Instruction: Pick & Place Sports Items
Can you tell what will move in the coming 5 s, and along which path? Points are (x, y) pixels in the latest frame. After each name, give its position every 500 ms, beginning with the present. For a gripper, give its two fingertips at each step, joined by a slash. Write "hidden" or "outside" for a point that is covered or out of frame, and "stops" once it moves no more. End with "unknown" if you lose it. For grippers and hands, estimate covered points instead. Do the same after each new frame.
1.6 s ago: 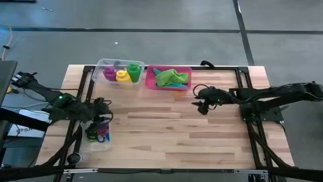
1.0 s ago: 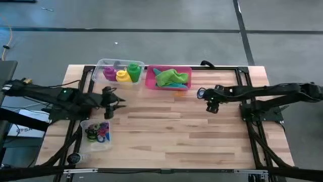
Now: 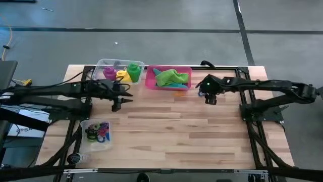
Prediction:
small blue ring: (201, 94) (201, 94) (201, 94) (199, 97) (191, 101) (178, 104) (174, 105) (174, 108) (171, 108) (169, 108) (168, 109)
left gripper: (133, 101)/(133, 96) (134, 100)/(134, 95) (135, 100)/(135, 95) (135, 102)/(135, 98) (134, 102)/(135, 98) (141, 102)/(142, 97) (159, 106)/(160, 101) (169, 110)/(170, 104) stops
right gripper: (203, 96)/(203, 92) (203, 96)/(203, 92) (202, 95)/(202, 93) (201, 98)/(201, 96) (192, 102)/(192, 101) (179, 105)/(179, 104) (177, 108)/(177, 106) (177, 110)/(177, 109) (173, 111)/(173, 109) (170, 111)/(170, 110) (170, 111)/(170, 110)

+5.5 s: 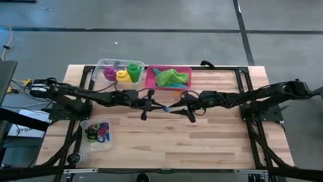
small blue ring: (166, 109) (136, 116) (121, 122) (110, 128) (103, 132) stops
small orange ring: (178, 94) (178, 94) (178, 94) (178, 94) (178, 94) (178, 94) (178, 94) (178, 94) (178, 95) (175, 100) (174, 107)
left gripper: (166, 108)/(167, 107) (136, 116)/(138, 114) (121, 122)/(122, 121) (109, 128)/(111, 127) (101, 132)/(104, 130) (99, 133)/(106, 129) (101, 130)/(108, 125) (104, 125)/(111, 119) (108, 120)/(113, 113) stops
right gripper: (170, 112)/(168, 107) (169, 111)/(168, 104) (169, 111)/(169, 104) (169, 111)/(169, 104) (171, 110)/(171, 103) (176, 107)/(174, 101) (178, 104)/(176, 98) (178, 101)/(177, 96) (178, 99)/(178, 94) (177, 102)/(176, 98) (176, 108)/(176, 105)

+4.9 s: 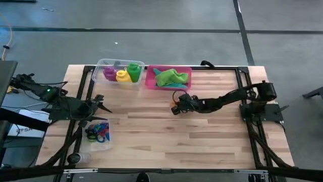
small orange ring: (174, 105) (176, 115) (177, 115) (177, 114) (177, 114) (177, 114) (177, 114) (176, 115) (175, 115) (167, 113) (160, 111)
left gripper: (108, 120)/(113, 113) (108, 120)/(113, 113) (108, 120)/(113, 113) (108, 120)/(113, 113) (108, 120)/(113, 113) (108, 120)/(113, 113) (108, 120)/(113, 113) (108, 120)/(113, 113) (108, 120)/(113, 113) (119, 116)/(122, 109) (130, 112)/(130, 105)
right gripper: (176, 107)/(176, 103) (178, 116)/(177, 113) (177, 117)/(175, 112) (176, 115)/(176, 109) (181, 112)/(180, 106) (181, 112)/(181, 107) (180, 113)/(180, 109) (180, 114)/(180, 111) (179, 115)/(179, 114) (171, 114)/(171, 113) (164, 113)/(164, 111)

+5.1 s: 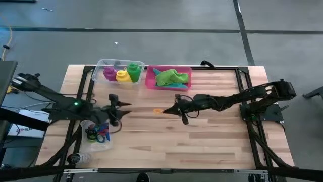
small orange ring: (158, 111) (158, 110) (158, 110) (158, 110) (155, 111) (149, 112) (126, 116) (111, 122) (108, 128) (104, 134) (104, 134)
left gripper: (132, 111)/(132, 104) (144, 111)/(145, 104) (156, 112)/(158, 105) (157, 110)/(159, 106) (155, 109)/(156, 107) (148, 111)/(150, 109) (126, 116)/(128, 115) (110, 123)/(113, 120) (105, 128)/(110, 125) (100, 133)/(107, 129) (101, 125)/(109, 119)
right gripper: (162, 113)/(162, 111) (162, 112)/(162, 111) (161, 112)/(161, 111) (161, 112)/(161, 111) (161, 112)/(161, 109) (161, 112)/(161, 106) (161, 112)/(161, 104) stops

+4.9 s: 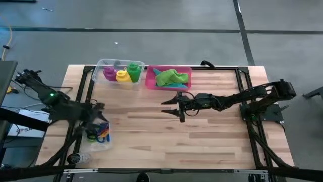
left gripper: (100, 127)/(109, 122) (105, 114)/(109, 108) (113, 112)/(115, 106) (117, 113)/(119, 108) (119, 115)/(120, 110) (120, 115)/(121, 111) (120, 116)/(122, 112) stops
right gripper: (161, 111)/(160, 104) (161, 105)/(161, 98) (164, 100)/(163, 93) (186, 97)/(186, 90) (198, 98)/(199, 91) (204, 99)/(205, 92) (207, 99)/(208, 93) (209, 99)/(210, 93) stops

